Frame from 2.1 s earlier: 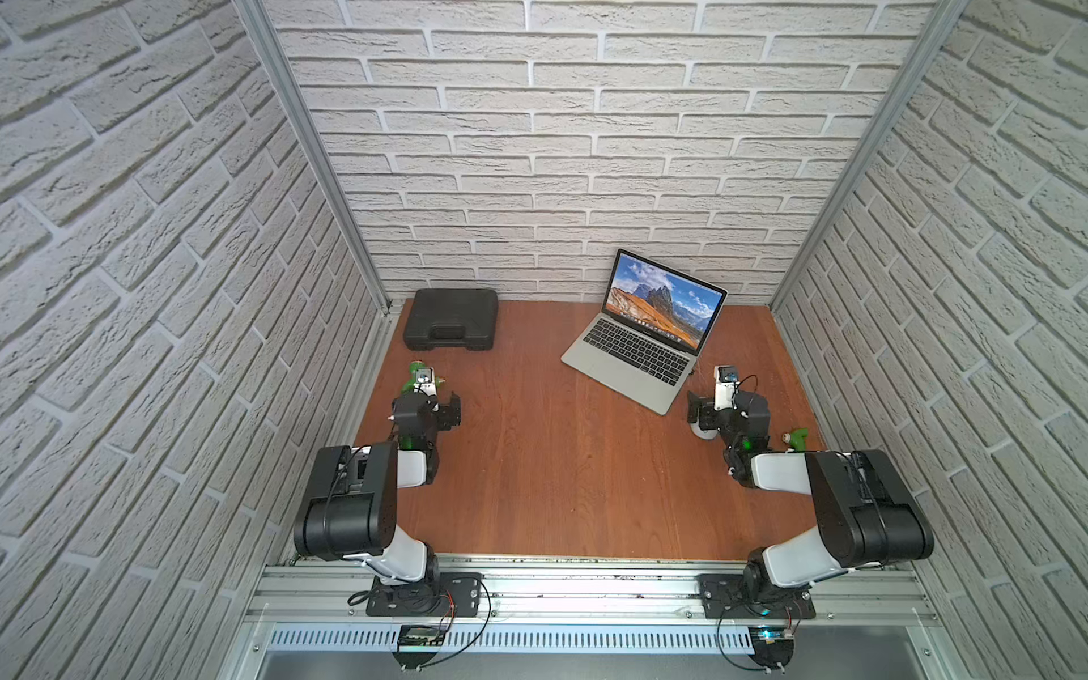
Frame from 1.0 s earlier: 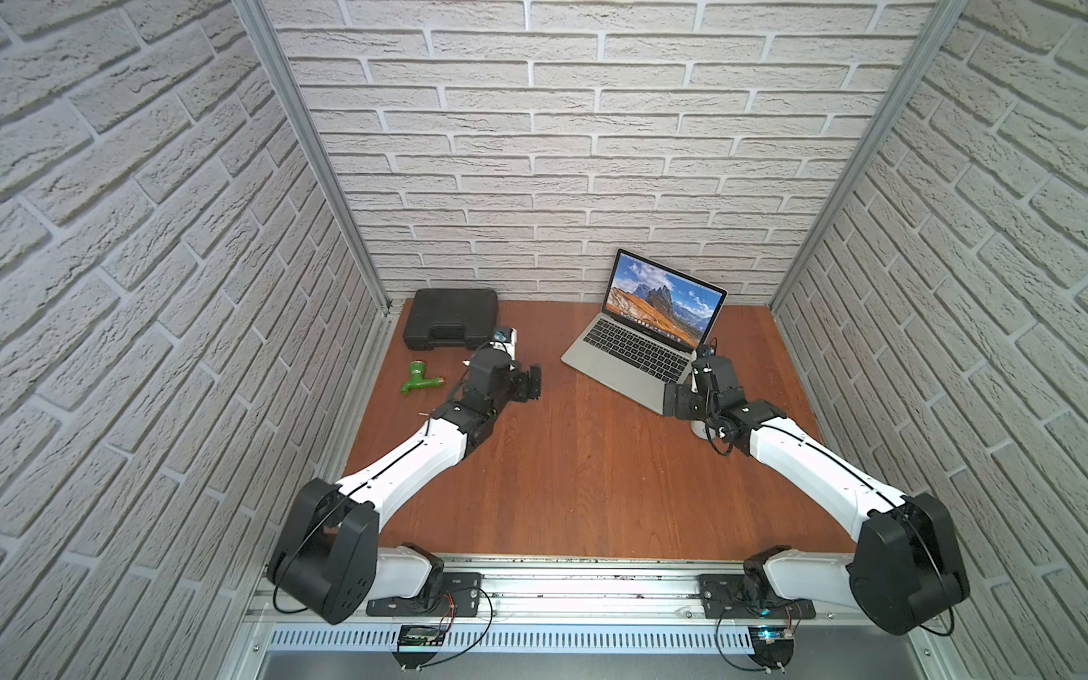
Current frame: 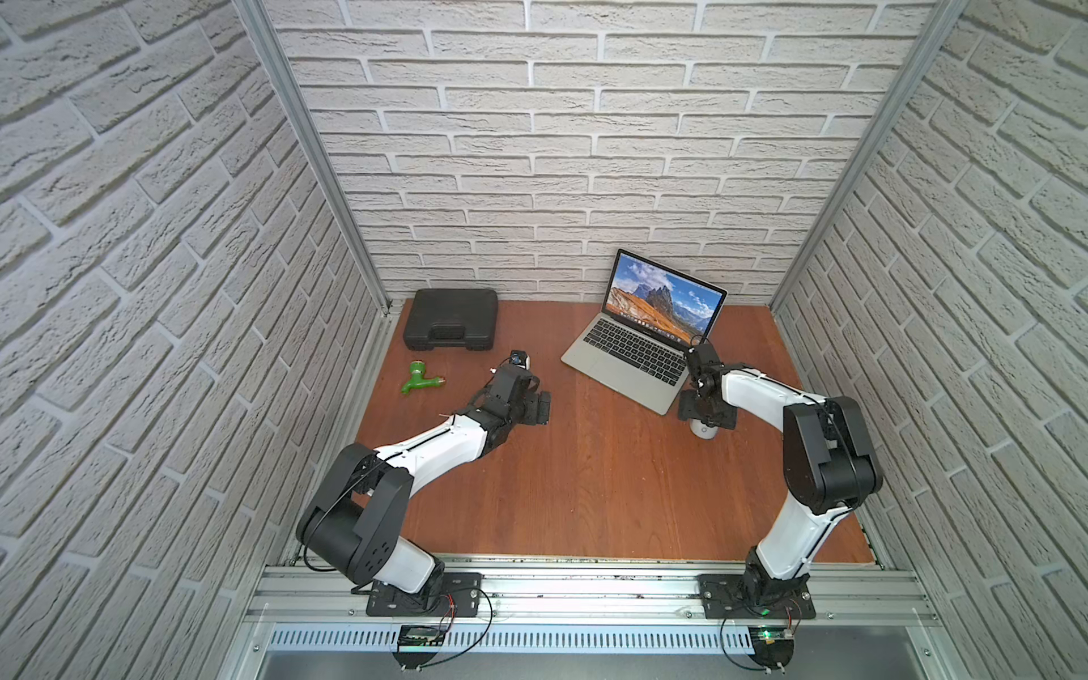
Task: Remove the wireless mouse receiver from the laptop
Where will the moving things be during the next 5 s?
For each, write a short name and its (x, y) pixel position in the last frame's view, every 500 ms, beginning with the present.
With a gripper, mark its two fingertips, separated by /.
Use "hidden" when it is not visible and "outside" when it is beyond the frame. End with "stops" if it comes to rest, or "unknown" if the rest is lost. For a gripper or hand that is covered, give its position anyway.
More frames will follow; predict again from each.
white wireless mouse: (704, 425) (691, 418) (639, 408) (582, 424) (585, 437) (580, 427) (566, 428) (571, 442) stops
robot's left gripper: (505, 394)/(545, 398) (505, 393)/(544, 398) (508, 391)/(542, 410) (564, 398)/(582, 441) (589, 421)/(596, 448) (578, 413)/(587, 433) (563, 421)/(571, 427) (574, 449)/(584, 445) (575, 452)/(590, 448) (559, 442)/(579, 436) (552, 439)/(574, 433)
robot's right gripper: (689, 415)/(721, 421) (689, 414)/(713, 419) (616, 400)/(634, 401) (580, 431)/(585, 430) (581, 436)/(586, 437) (579, 419)/(586, 421) (661, 378)/(689, 363) (705, 386)/(727, 371) (708, 381)/(725, 367) (697, 376)/(714, 363) (688, 374)/(703, 362)

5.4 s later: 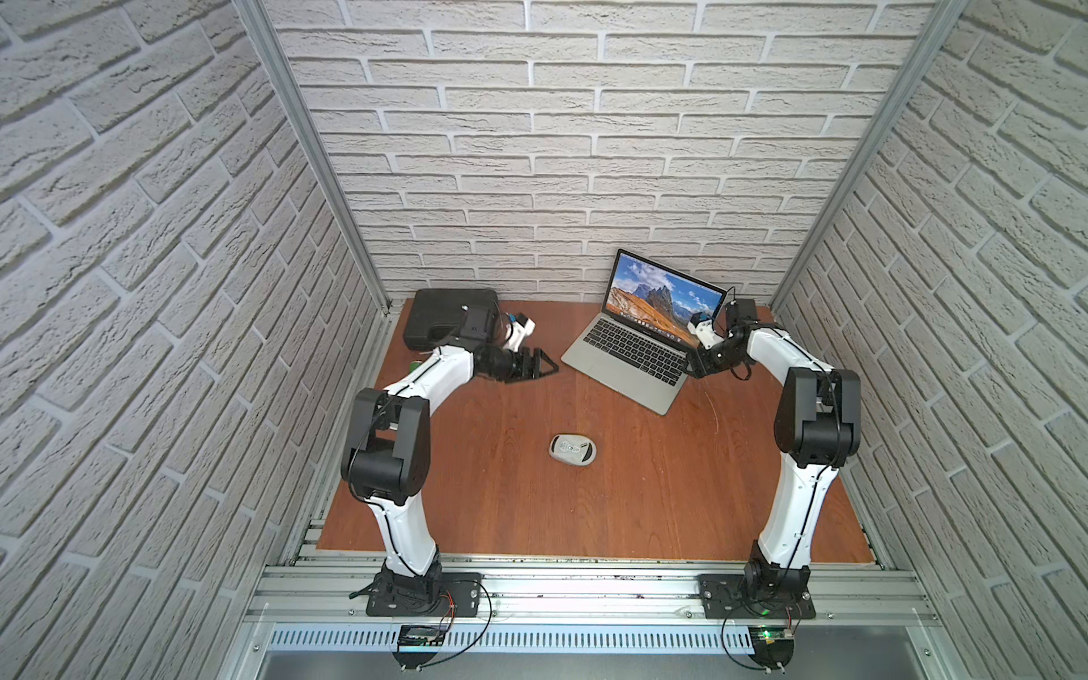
open silver laptop: (646, 333) (644, 330) (626, 326) (597, 353) (580, 369) stops
tiny USB mouse receiver: (694, 372) (694, 369) (670, 369) (649, 390) (636, 403) stops
robot's left gripper: (536, 375)/(557, 371) (533, 346)/(554, 344) (532, 348)/(553, 348) (530, 352)/(552, 354) (532, 359)/(553, 361) (505, 385)/(528, 382) (498, 389)/(521, 385) (502, 394)/(524, 391) stops
robot's right gripper: (687, 370)/(708, 363) (695, 322)/(717, 321) (677, 317)/(680, 316) (640, 339)/(641, 337) (634, 350)/(637, 340) (659, 375)/(673, 356) (649, 414)/(657, 392) (640, 404)/(645, 384) (636, 410)/(642, 393) stops

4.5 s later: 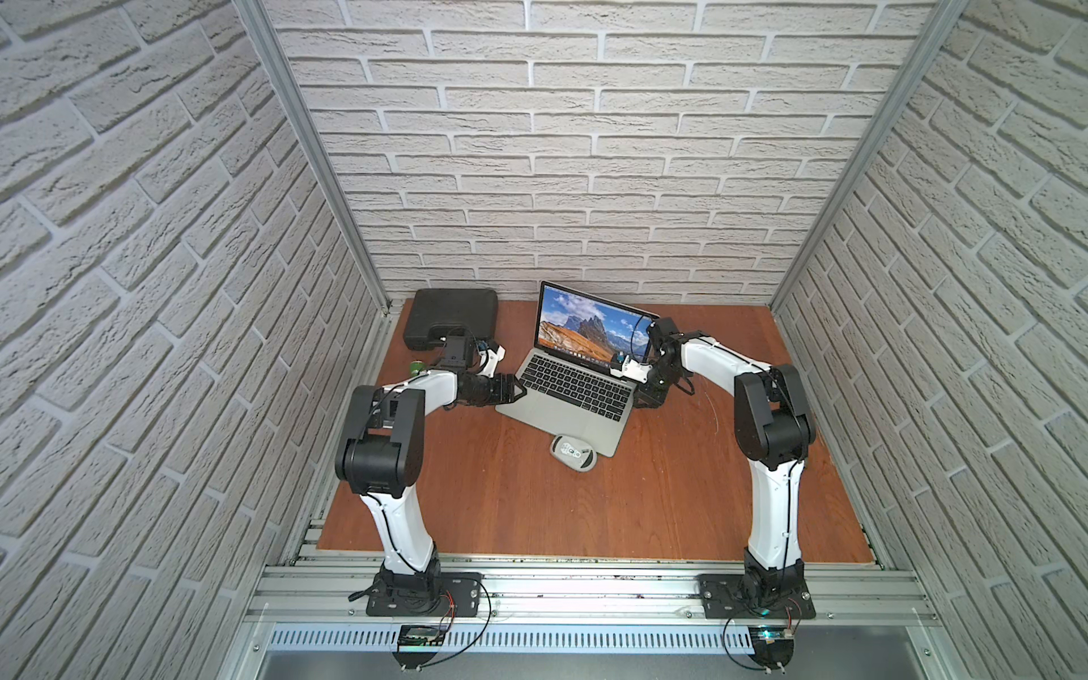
tiny USB mouse receiver: (636, 403) (636, 403) (634, 403) (634, 403) (636, 403) (643, 409) (635, 402) (600, 426) stops
robot's left gripper: (505, 395)/(526, 393) (506, 395)/(527, 392) (506, 395)/(527, 392) (506, 395)/(527, 392) (504, 394)/(525, 390) (503, 393)/(524, 390) (508, 394)/(526, 388) (548, 394)/(557, 387) (580, 412)/(587, 404) (597, 426)/(603, 418) (599, 427)/(604, 422)
robot's right gripper: (635, 406)/(641, 393) (635, 405)/(639, 397) (634, 404)/(636, 400) (635, 404)/(636, 400) (636, 405)/(638, 400) (645, 410)/(647, 406) (644, 403)/(646, 398) (601, 434)/(601, 428) stops

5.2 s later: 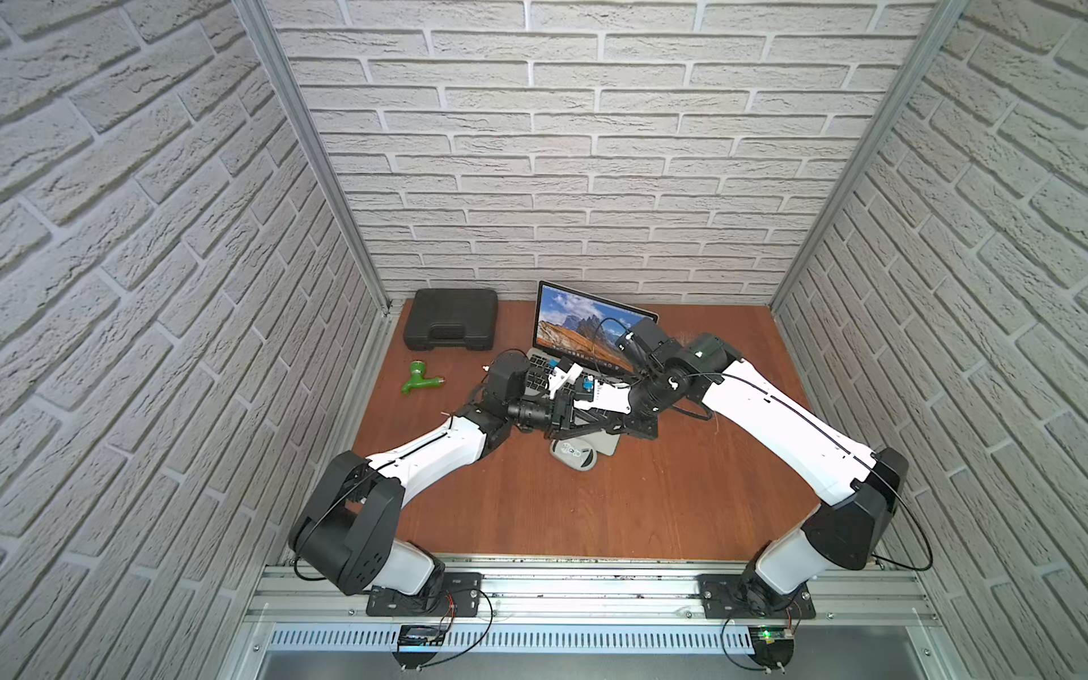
tiny USB mouse receiver: (600, 430) (600, 428) (600, 428) (601, 425) (606, 398) stops
robot's left gripper: (601, 428)/(605, 424) (604, 427)/(607, 425) (605, 427)/(606, 425) (605, 426)/(606, 425) (600, 397)/(601, 397) (612, 383)/(612, 384) (614, 392)/(614, 393) (610, 392)/(611, 393) (611, 391)/(611, 392) (610, 389)/(610, 390) (554, 362)/(566, 368)
robot's right gripper: (610, 432)/(610, 425) (611, 431)/(611, 424) (611, 430)/(611, 423) (612, 437)/(613, 414) (662, 354)/(685, 344) (630, 378)/(633, 377) (621, 390)/(619, 385) (622, 397)/(620, 390) (615, 393)/(616, 389) stops

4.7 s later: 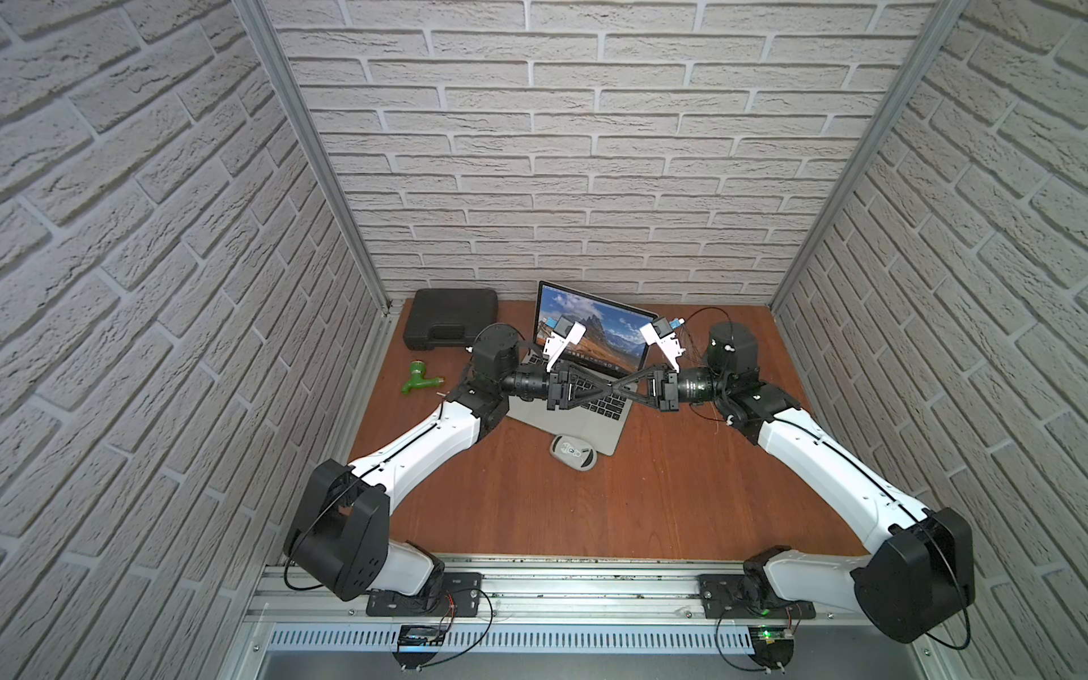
tiny USB mouse receiver: (610, 391) (602, 404) (576, 447) (575, 449) (575, 452) (576, 452) (576, 452) (577, 452) (581, 453) (587, 456) (593, 458)
robot's left gripper: (609, 386)/(610, 391) (511, 382)/(528, 377) (533, 444)/(550, 436) (543, 443)/(559, 437) (551, 446)/(565, 440) (560, 448)/(571, 444) (562, 447)/(571, 444) (564, 450)/(575, 446) (567, 450)/(578, 447) (567, 451)/(576, 448) (566, 443)/(574, 439)
robot's right gripper: (612, 389)/(612, 389) (602, 407)/(603, 406) (577, 449)/(579, 448) (577, 453)/(579, 452) (577, 453)/(579, 453) (578, 452)/(579, 451) (581, 453)/(583, 452) (581, 452)/(582, 452) (583, 453)/(585, 453) (584, 453)/(586, 453) (609, 431)/(610, 430)

